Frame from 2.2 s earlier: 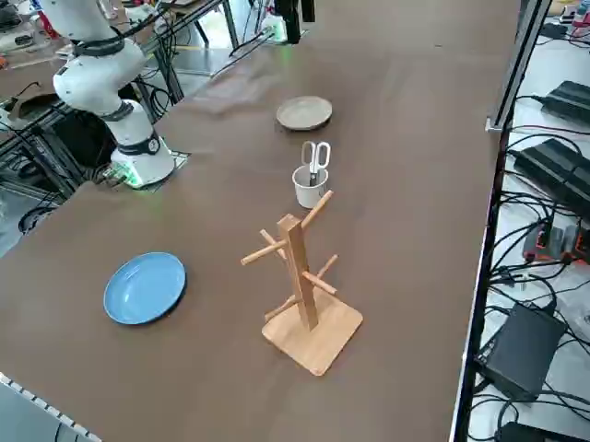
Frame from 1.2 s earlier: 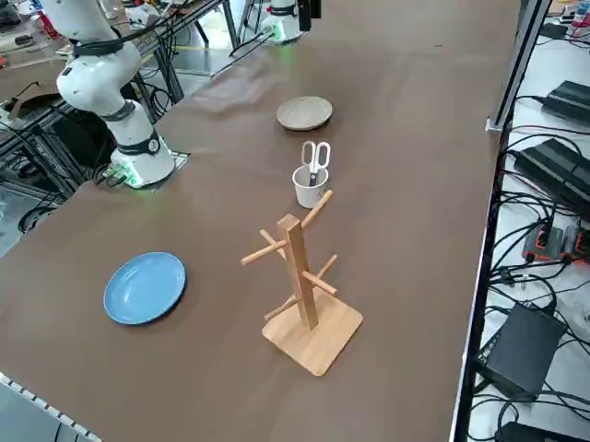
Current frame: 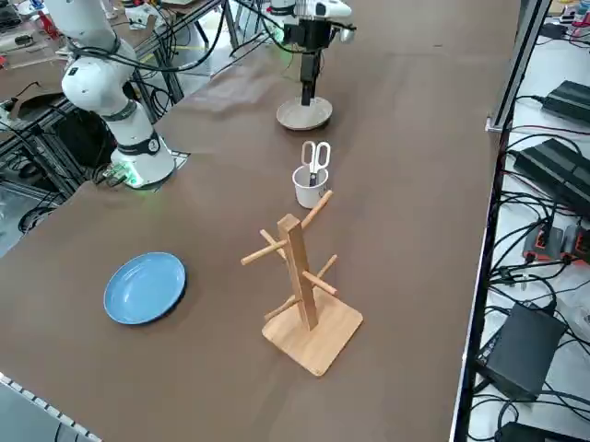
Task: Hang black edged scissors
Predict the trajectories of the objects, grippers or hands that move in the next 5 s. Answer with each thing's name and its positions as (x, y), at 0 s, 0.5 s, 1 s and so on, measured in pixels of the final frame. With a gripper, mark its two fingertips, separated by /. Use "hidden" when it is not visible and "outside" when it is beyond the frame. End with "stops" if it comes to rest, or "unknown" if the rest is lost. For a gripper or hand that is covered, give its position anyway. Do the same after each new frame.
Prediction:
white-handled scissors: (314, 168) (314, 168) (314, 168) (314, 168) (316, 166) (319, 163) (322, 160) (320, 132) (319, 104) (321, 125) (325, 149)
gripper: (306, 104)/(312, 97) (302, 123)/(306, 117) (307, 138)/(311, 135) (308, 145)/(312, 142) (309, 149)/(311, 147) (309, 153)/(311, 152) (316, 146)/(317, 146) (310, 115)/(312, 115) (311, 86)/(313, 85) (295, 116)/(298, 114) (317, 129)/(320, 126)

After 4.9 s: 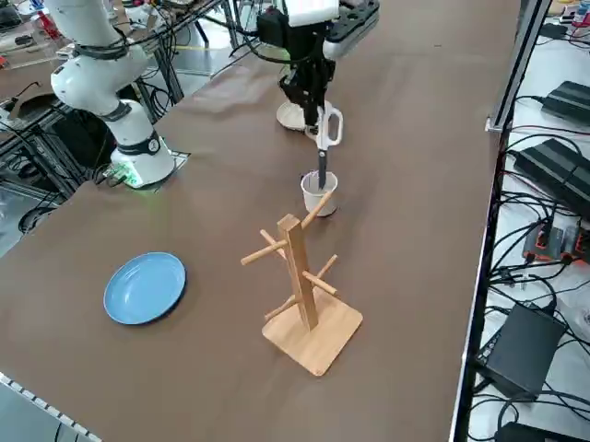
white-handled scissors: (323, 140) (332, 177) (336, 197) (336, 198) (330, 200) (324, 202) (317, 211) (308, 227) (312, 233) stops
gripper: (313, 121)/(316, 119) (325, 162)/(329, 159) (325, 178)/(329, 173) (321, 180)/(325, 176) (315, 184)/(319, 180) (312, 182)/(316, 178) (304, 190)/(308, 186) (293, 210)/(311, 193) (277, 207)/(315, 171) (285, 119)/(318, 86) (293, 62)/(318, 37)

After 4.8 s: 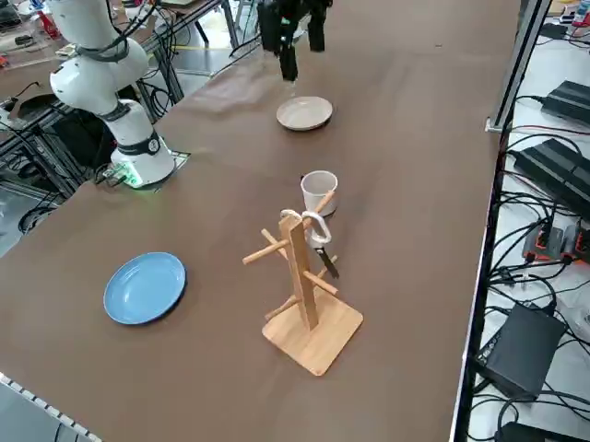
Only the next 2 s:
gripper: (289, 82)/(317, 54) (294, 56)/(316, 34) (277, 44)/(296, 26) (263, 40)/(281, 22) (260, 36)/(280, 13)

